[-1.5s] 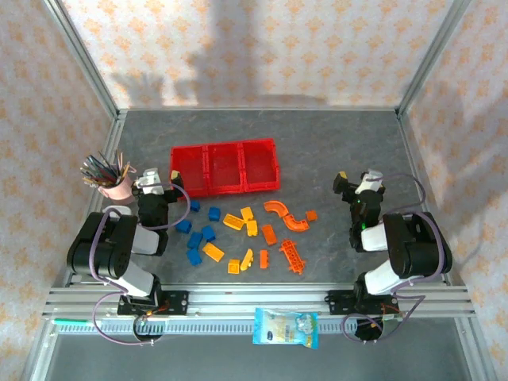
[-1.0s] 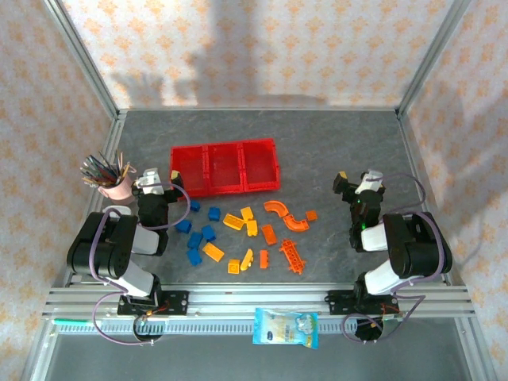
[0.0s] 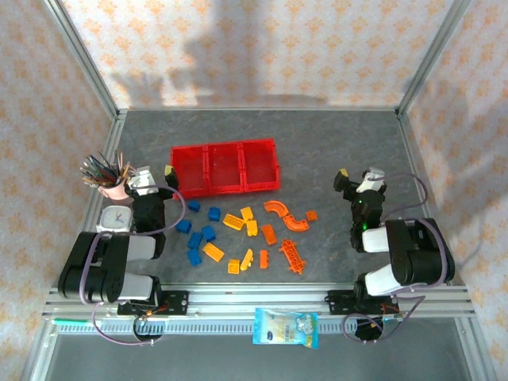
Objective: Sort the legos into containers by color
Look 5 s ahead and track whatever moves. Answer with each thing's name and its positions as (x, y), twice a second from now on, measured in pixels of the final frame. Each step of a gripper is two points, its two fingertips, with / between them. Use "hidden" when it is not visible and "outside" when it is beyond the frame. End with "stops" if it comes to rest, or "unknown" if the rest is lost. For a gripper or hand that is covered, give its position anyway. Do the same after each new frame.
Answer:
robot's left gripper: (134, 176)/(160, 164) (128, 170)/(149, 154) (138, 174)/(154, 156) (167, 182)/(186, 165) (193, 194)/(215, 182) (201, 201)/(222, 193) (204, 207)/(222, 201) (207, 207)/(216, 205) (199, 185)/(206, 182) (179, 160)/(186, 156) (177, 160)/(191, 153)
robot's right gripper: (348, 170)/(374, 179) (359, 157)/(382, 170) (347, 162)/(366, 178) (305, 168)/(328, 177) (266, 193)/(291, 195) (259, 201)/(284, 201) (259, 200)/(285, 201) (259, 200)/(285, 201) (255, 189)/(281, 191) (250, 182)/(276, 185) (248, 179)/(274, 181)

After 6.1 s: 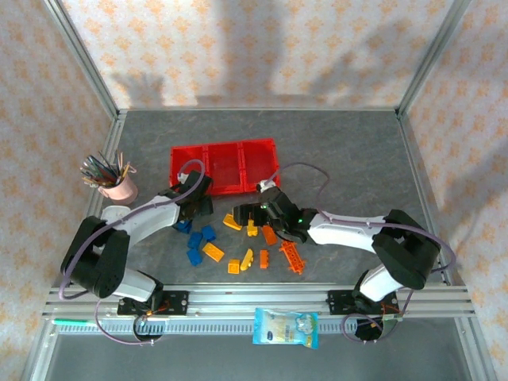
robot's left gripper: (184, 206)/(202, 199) (183, 204)/(201, 198) (188, 201)/(202, 197) (193, 200)/(200, 197) (187, 190)/(194, 187) (182, 164)/(188, 161) (180, 159)/(192, 152) (173, 169)/(188, 161) (167, 210)/(184, 197) (171, 227)/(187, 211) (182, 221)/(193, 210)
robot's right gripper: (238, 208)/(262, 207) (239, 208)/(263, 207) (238, 208)/(263, 207) (237, 206)/(262, 205) (233, 196)/(258, 195) (237, 184)/(262, 184) (239, 183)/(264, 183) (240, 190)/(266, 187) (233, 204)/(258, 199) stops

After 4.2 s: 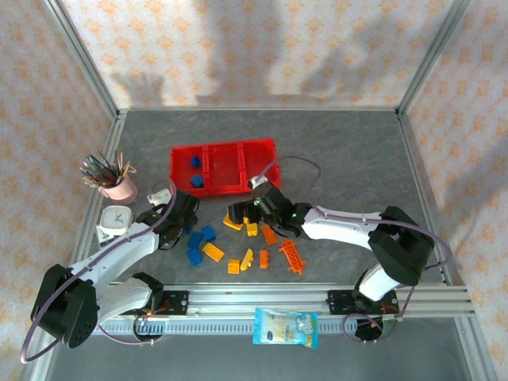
blue lego brick: (183, 226) hidden hidden hidden hidden hidden (192, 171) hidden hidden (187, 174) (187, 174)
robot's left gripper: (164, 223)/(181, 208) (177, 224)/(192, 210) (184, 219)/(193, 210) (186, 215)/(191, 210) (176, 200)/(182, 195) (167, 170)/(172, 165) (175, 158)/(185, 150) (171, 164)/(183, 154) (187, 202)/(201, 195) (194, 225)/(209, 219) (199, 227)/(213, 221)
robot's right gripper: (233, 206)/(258, 202) (233, 206)/(258, 202) (234, 208)/(259, 204) (234, 207)/(259, 203) (227, 197)/(252, 193) (233, 184)/(258, 183) (236, 179)/(262, 179) (236, 181)/(262, 180) (234, 212)/(259, 207) (240, 219)/(265, 215) (241, 218)/(266, 214)

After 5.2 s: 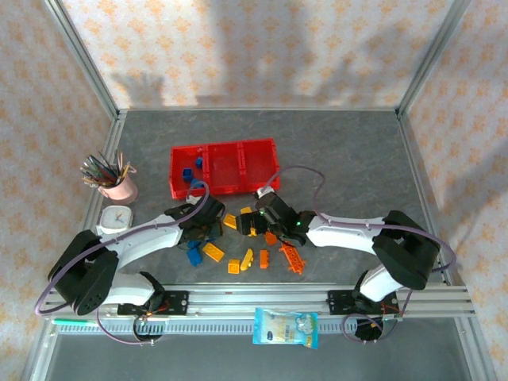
blue lego brick: (209, 233) (209, 235) (210, 225) hidden hidden hidden (185, 164) stops
robot's left gripper: (200, 228)/(214, 223) (205, 225)/(213, 222) (203, 214)/(210, 211) (177, 168)/(183, 164) (175, 155)/(185, 148) (174, 159)/(187, 151) (182, 198)/(196, 190) (179, 233)/(195, 224) (185, 238)/(204, 227) (188, 238)/(205, 228) (189, 236)/(201, 229)
robot's right gripper: (241, 217)/(266, 213) (241, 217)/(267, 213) (240, 211)/(265, 208) (243, 188)/(269, 188) (241, 183)/(267, 183) (239, 186)/(265, 184) (236, 211)/(261, 204) (235, 226)/(259, 218) stops

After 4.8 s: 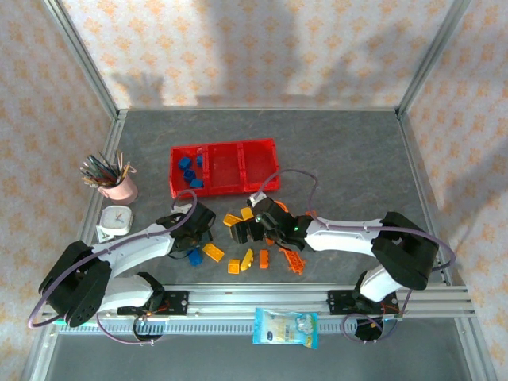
robot's left gripper: (188, 237)/(202, 229) (188, 232)/(201, 224) (173, 188)/(185, 178) (173, 161)/(187, 151) (173, 160)/(190, 149) (173, 193)/(191, 181) (173, 235)/(192, 222) (181, 252)/(199, 241) (187, 253)/(197, 246) (189, 235)/(195, 231) (179, 176)/(186, 172)
robot's right gripper: (235, 225)/(259, 218) (236, 224)/(260, 217) (235, 198)/(260, 195) (233, 191)/(258, 189) (232, 193)/(258, 189) (232, 210)/(256, 203) (232, 226)/(256, 217) (232, 226)/(256, 218) (232, 226)/(255, 218) (232, 220)/(256, 213) (238, 189)/(263, 187)

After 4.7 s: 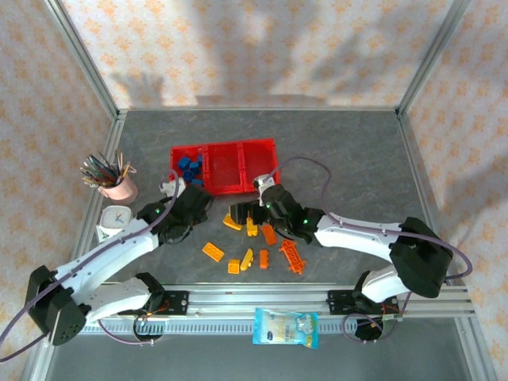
square yellow lego brick: hidden hidden (247, 214) (247, 214) hidden hidden hidden hidden hidden (252, 223) (252, 223)
robot's left gripper: (184, 209)/(191, 204) (179, 161)/(186, 157) (179, 152)/(192, 145) (173, 164)/(188, 156) (167, 187)/(183, 175) (163, 202)/(183, 185) (160, 207)/(180, 187) (158, 211)/(178, 190) (157, 211)/(176, 189) (157, 211)/(176, 189) (162, 202)/(181, 180)
robot's right gripper: (234, 204)/(259, 200) (237, 189)/(262, 187) (236, 189)/(262, 187) (228, 199)/(253, 193) (224, 215)/(249, 205) (221, 213)/(237, 203) (222, 216)/(235, 206) (222, 223)/(237, 210) (227, 226)/(239, 216) (226, 217)/(232, 213) (217, 160)/(225, 158)

